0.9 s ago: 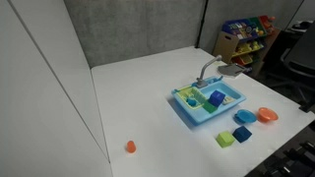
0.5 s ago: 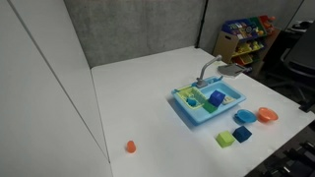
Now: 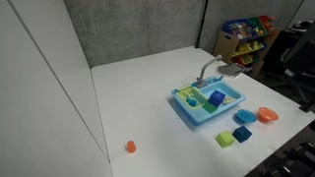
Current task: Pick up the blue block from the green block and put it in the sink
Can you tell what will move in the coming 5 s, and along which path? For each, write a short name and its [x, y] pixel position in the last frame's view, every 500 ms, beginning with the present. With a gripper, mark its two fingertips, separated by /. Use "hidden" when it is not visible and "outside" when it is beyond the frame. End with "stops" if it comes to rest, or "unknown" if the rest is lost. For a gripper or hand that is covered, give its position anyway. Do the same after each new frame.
blue block: [217, 98] [217, 98] [217, 98] [217, 98] [217, 98] [217, 98] [217, 98] [217, 98] [217, 89] [226, 83] [219, 98]
gripper: outside/[287, 81] [279, 72]/[253, 78] [255, 80]/[234, 85] [242, 88]/[225, 93] [239, 89]/[223, 94] [227, 89]/[214, 95] [223, 91]/[211, 96] [221, 96]/[212, 100] [220, 88]/[213, 91] [229, 81]/[222, 83] [237, 80]/[225, 83]

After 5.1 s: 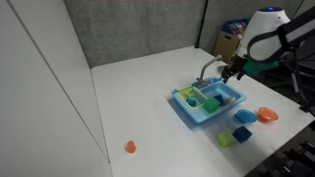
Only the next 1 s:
gripper: [238, 80]/[225, 83] [247, 73]/[231, 76] [268, 63]/[250, 67]

